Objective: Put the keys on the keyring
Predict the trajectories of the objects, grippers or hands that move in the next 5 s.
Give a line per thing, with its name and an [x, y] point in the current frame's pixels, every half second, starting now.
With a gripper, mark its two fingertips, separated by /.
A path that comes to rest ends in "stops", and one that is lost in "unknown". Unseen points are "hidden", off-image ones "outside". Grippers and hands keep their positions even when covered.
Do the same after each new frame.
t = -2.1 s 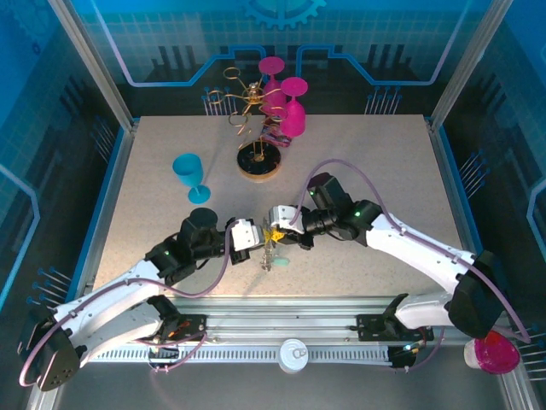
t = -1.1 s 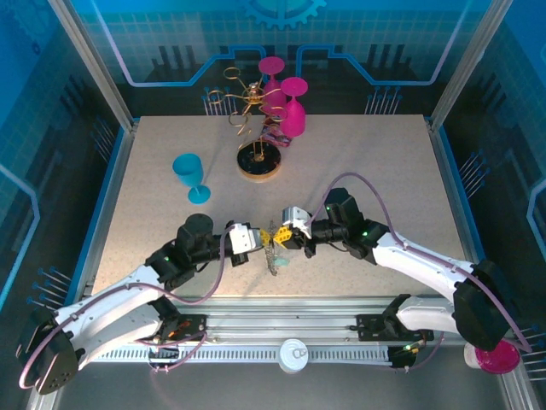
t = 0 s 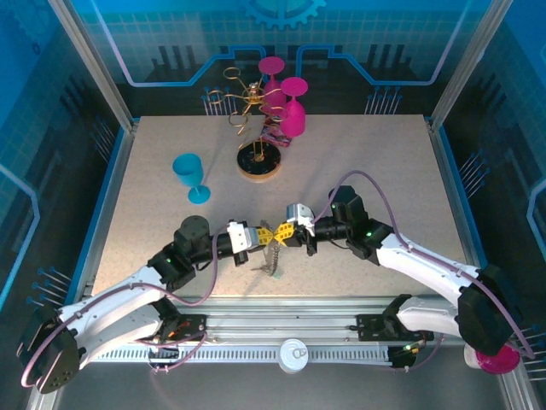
large metal keyring plate: [270, 248] [273, 247] [275, 247] [274, 247] [270, 251] [280, 240] [271, 246] [275, 246] stops
key with light blue tag: [269, 272] [272, 268] [276, 264] [276, 265] hidden [299, 261] [260, 263] [277, 267] [288, 265] [274, 263] [271, 263]
robot's right gripper: [276, 236]/[276, 236] [274, 236]/[274, 235] [281, 238]/[282, 225] [279, 238]/[280, 230] [279, 236]/[279, 235] [282, 236]/[283, 228] [281, 236]/[282, 229] [279, 236]/[279, 233] [279, 234]/[279, 233] [285, 235]/[285, 227] [284, 239]/[285, 230]

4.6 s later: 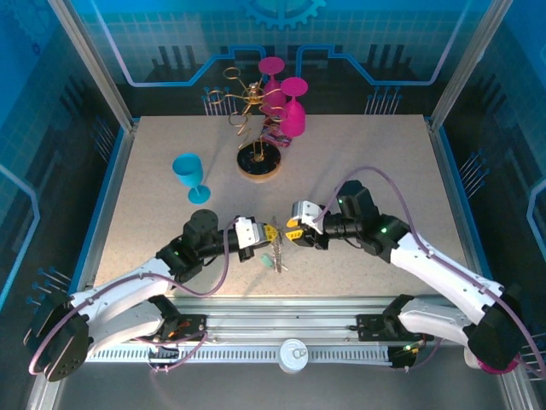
key with light blue tag: [270, 262] [271, 263] [274, 261] [290, 279] [253, 262] [285, 264] [283, 264] [283, 264] [271, 262] [258, 258] [275, 258]
robot's right gripper: [287, 235]/[288, 226] [283, 238]/[284, 231] [282, 237]/[282, 236] [284, 237]/[285, 226] [285, 238]/[286, 230] [283, 234]/[283, 234] [282, 236]/[282, 235] [287, 241]/[289, 231] [281, 241]/[283, 231] [278, 243]/[279, 230] [281, 236]/[282, 232]

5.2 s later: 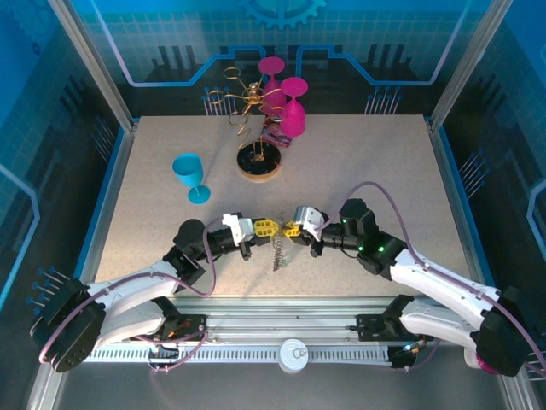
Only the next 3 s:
large metal keyring plate: [279, 243] [277, 242] [280, 232] [246, 222] [233, 220] [267, 218] [282, 218]
key with light blue tag: [281, 261] [282, 260] [286, 246] [236, 232] [211, 229] [231, 224] [242, 223]
robot's left gripper: [279, 227]/[279, 227] [277, 230]/[277, 230] [267, 212]/[276, 235] [197, 183]/[228, 193] [162, 189]/[192, 181] [166, 199]/[195, 189] [163, 197]/[195, 188]
robot's right gripper: [285, 230]/[286, 229] [287, 232]/[288, 231] [284, 218]/[284, 217] [246, 205]/[246, 204] [244, 208]/[244, 208] [300, 214]/[300, 214] [351, 215]/[360, 205]

